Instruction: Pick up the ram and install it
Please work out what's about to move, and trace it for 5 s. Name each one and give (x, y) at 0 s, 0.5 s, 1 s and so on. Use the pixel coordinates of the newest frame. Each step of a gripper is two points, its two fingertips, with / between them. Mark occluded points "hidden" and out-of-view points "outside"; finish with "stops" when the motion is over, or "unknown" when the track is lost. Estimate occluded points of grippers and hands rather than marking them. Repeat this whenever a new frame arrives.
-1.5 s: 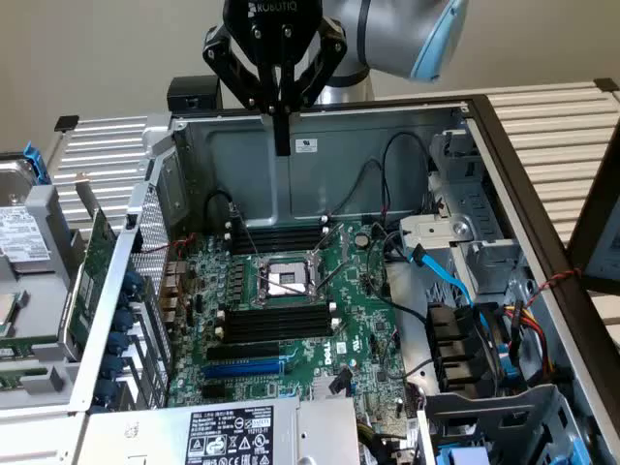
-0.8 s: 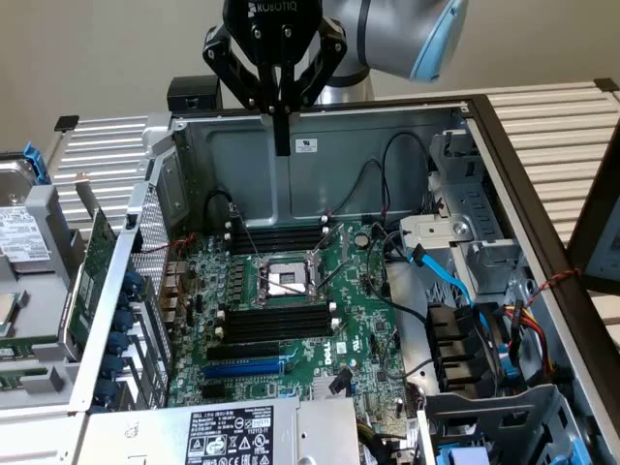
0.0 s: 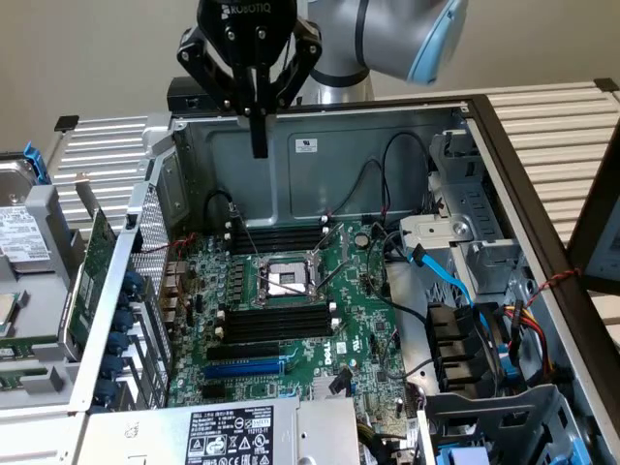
black robot gripper: (257, 158)/(264, 158) (234, 163)/(242, 162) (212, 168)/(219, 167) (189, 172)/(197, 171) (165, 181)/(174, 180) (141, 188)/(150, 188) (118, 193)/(126, 192) (94, 198)/(102, 197) (79, 201)/(88, 200) outside outside

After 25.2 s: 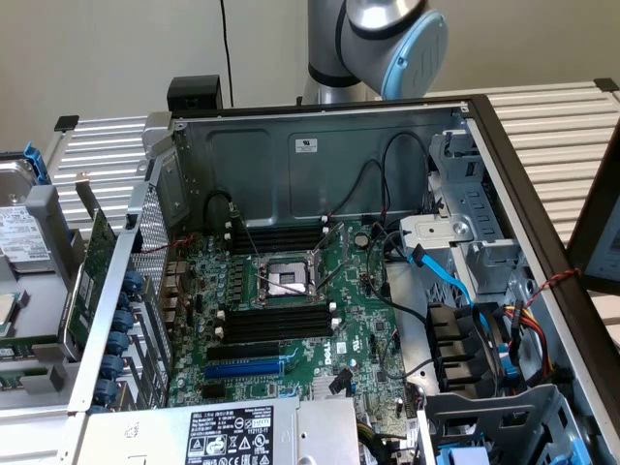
black robot gripper: outside outside outside outside outside outside outside outside (2, 344)/(1, 329) (5, 350)/(4, 334) (8, 357)/(8, 339)

